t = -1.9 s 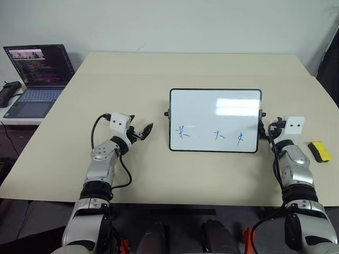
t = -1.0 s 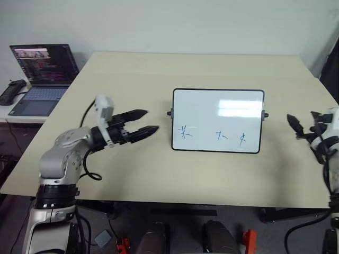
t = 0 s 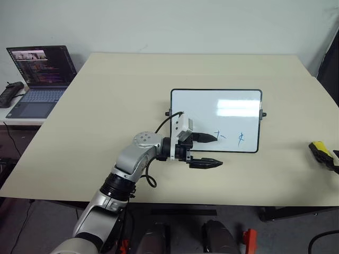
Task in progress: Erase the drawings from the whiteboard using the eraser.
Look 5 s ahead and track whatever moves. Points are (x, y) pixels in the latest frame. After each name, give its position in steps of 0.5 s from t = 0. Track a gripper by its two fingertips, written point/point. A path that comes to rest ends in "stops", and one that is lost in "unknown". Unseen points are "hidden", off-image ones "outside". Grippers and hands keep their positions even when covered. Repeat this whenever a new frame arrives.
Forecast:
yellow and black eraser: (319, 152) (319, 150) (270, 103) (231, 103) (196, 115) (188, 117) (187, 117) (194, 123) (260, 130) (278, 136) (276, 133)
left gripper: (218, 139)/(223, 163) (218, 138)/(224, 162) (159, 127)/(168, 147) (152, 129)/(161, 150) (158, 136)/(166, 157) (159, 137)/(167, 158) (158, 137)/(166, 157) (160, 132)/(169, 153) (162, 125)/(170, 148) stops
right gripper: (310, 147)/(328, 147) (313, 148)/(325, 149) (261, 106)/(276, 100) (225, 107)/(236, 99) (193, 118)/(198, 109) (186, 120)/(190, 111) (185, 120)/(189, 111) (190, 127)/(195, 117) (251, 135)/(262, 125) (269, 140)/(281, 132) (267, 137)/(279, 128)

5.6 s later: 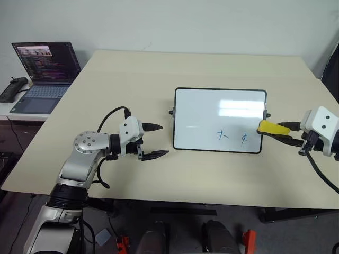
yellow and black eraser: (273, 129) (249, 123) (223, 120) (213, 148) (225, 134) (236, 133) (239, 150) (279, 110) (286, 141) (281, 128) (277, 120)
left gripper: (163, 128)/(169, 151) (165, 128)/(172, 152) (168, 130)/(174, 153) (167, 129)/(174, 152) (168, 127)/(175, 151) (168, 127)/(174, 151) (168, 127)/(174, 151) (166, 124)/(172, 148) (162, 125)/(167, 149) (164, 122)/(170, 146) (166, 120)/(172, 144)
right gripper: (264, 133)/(276, 124) (241, 127)/(252, 119) (216, 122)/(226, 116) (209, 151)/(216, 144) (220, 138)/(228, 130) (230, 136)/(239, 129) (234, 153)/(242, 146) (269, 116)/(283, 107) (276, 144)/(289, 136) (271, 132)/(284, 123) (267, 124)/(280, 116)

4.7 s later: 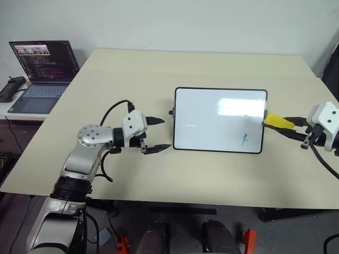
yellow and black eraser: (279, 122) (276, 120) (263, 123) (249, 129) (239, 140) (237, 147) (238, 149) (271, 125) (304, 101) (327, 124) (321, 143)
left gripper: (165, 121)/(172, 145) (165, 119)/(172, 143) (165, 118)/(172, 142) (166, 117)/(172, 141) (164, 115)/(171, 140) (161, 114)/(167, 140) (161, 114)/(168, 140) (167, 109)/(175, 136) (174, 105)/(181, 132) (187, 110)/(193, 137) (186, 115)/(194, 141)
right gripper: (269, 126)/(282, 118) (266, 124)/(279, 115) (256, 126)/(268, 119) (243, 132)/(254, 126) (233, 143)/(243, 137) (231, 150)/(240, 143) (232, 152)/(241, 146) (264, 128)/(276, 123) (297, 104)/(311, 100) (319, 126)/(335, 122) (310, 142)/(328, 136)

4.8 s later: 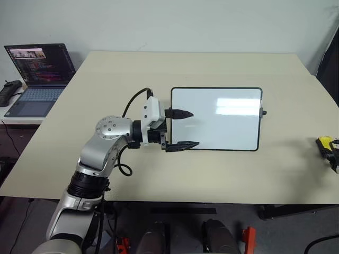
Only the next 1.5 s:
yellow and black eraser: (326, 146) (320, 144) (319, 145) (319, 149)
left gripper: (194, 115)/(200, 143) (167, 110)/(178, 131) (135, 101)/(153, 115) (120, 102)/(141, 112)
right gripper: (319, 146)/(334, 142) (297, 136)/(317, 132) (276, 126)/(297, 123) (269, 124)/(291, 123)

